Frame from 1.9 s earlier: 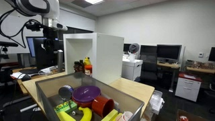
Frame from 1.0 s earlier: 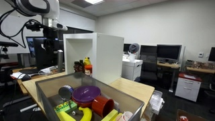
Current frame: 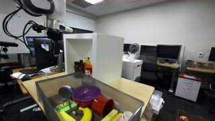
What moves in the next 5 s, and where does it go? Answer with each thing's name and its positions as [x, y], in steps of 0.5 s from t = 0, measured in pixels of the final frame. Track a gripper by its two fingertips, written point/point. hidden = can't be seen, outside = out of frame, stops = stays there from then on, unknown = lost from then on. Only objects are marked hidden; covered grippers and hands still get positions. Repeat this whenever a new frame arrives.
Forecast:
gripper: [55, 61]/[53, 57] [57, 66]/[59, 61] [58, 73]/[62, 68] [60, 78]/[65, 73] [58, 86]/[65, 80] [57, 91]/[65, 84] [62, 91]/[69, 84] [65, 89]/[70, 83] [65, 90]/[70, 84] [67, 92]/[70, 86] [68, 91]/[69, 89]

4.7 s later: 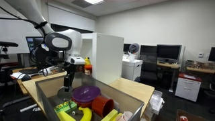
tin can with blue label: [65, 93] [65, 92] [65, 90] [64, 86] [67, 84] [70, 80] [73, 74] [73, 70] [73, 68] [70, 66] [71, 64]
gripper: [67, 92]/[70, 87] [68, 91]/[69, 89] [67, 89]/[69, 86] [66, 85]/[68, 82] [69, 83]/[70, 81] [73, 78]/[73, 76] [74, 72]/[74, 71] [76, 67]/[75, 67] [75, 66]/[73, 66] [71, 64]/[69, 64] [73, 62]/[71, 62]

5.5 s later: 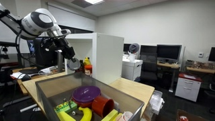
tin can with blue label: [74, 64] [72, 67] [71, 68] [72, 67] [74, 67] [75, 66] [73, 67] [65, 70] [63, 69] [61, 68] [60, 68]
gripper: [75, 62]/[73, 63] [74, 64]/[71, 65] [72, 65]/[70, 66] [73, 65]/[71, 66] [76, 64]/[73, 64] [77, 63]/[74, 65] [75, 64]/[73, 66] [68, 68]/[65, 68] [67, 64]/[64, 63] [63, 64]/[61, 63] [63, 66]/[60, 65]

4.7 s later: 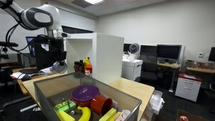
tin can with blue label: [60, 67] [60, 68] [60, 70] [61, 73] [62, 76] [64, 77] [65, 78] [66, 79] [67, 79] stops
gray mesh bin: [84, 101] [84, 101] [84, 101] [85, 102] [86, 102] [88, 103] [90, 104] [92, 106] [94, 107] [95, 108] [96, 109]
purple bowl: [85, 94] [85, 94] [85, 94] [86, 94] [87, 95] [88, 96] [90, 97] [92, 99] [93, 100] [95, 101] [96, 102]
red mug: [101, 105] [101, 105] [101, 105] [103, 106] [104, 107] [106, 109] [108, 110] [111, 111] [113, 113] [115, 114] [116, 115]
gripper: [63, 65]/[60, 65] [64, 66]/[61, 66] [62, 69]/[59, 67] [63, 73]/[61, 72] [65, 75]/[63, 73] [67, 76]/[64, 74] [67, 76]/[65, 75] [69, 77]/[66, 75] [69, 78]/[67, 76] [71, 78]/[68, 77] [71, 79]/[69, 77]

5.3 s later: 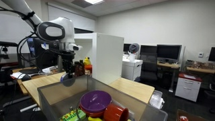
tin can with blue label: [68, 80] [67, 77] [66, 75] [69, 74] [71, 73] [73, 72] [76, 71] [76, 71] [76, 70] [76, 69] [76, 68]
gripper: [71, 78]/[68, 77] [70, 76]/[67, 75] [69, 74]/[66, 74] [71, 72]/[68, 72] [74, 71]/[71, 71] [76, 70]/[73, 71] [77, 69]/[74, 70] [77, 68]/[74, 70] [77, 67]/[74, 69] [79, 65]/[75, 67] [79, 64]/[76, 66]

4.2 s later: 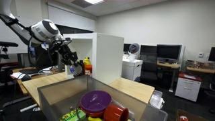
tin can with blue label: [76, 70] [76, 68] [76, 67] [77, 66] [79, 64] [80, 64] [79, 66] stops
gripper: [78, 66]/[74, 68] [79, 65]/[76, 67] [78, 64]/[75, 66] [78, 63]/[75, 65] [80, 62]/[78, 63] [81, 61]/[79, 63] [81, 63]/[78, 65] stops

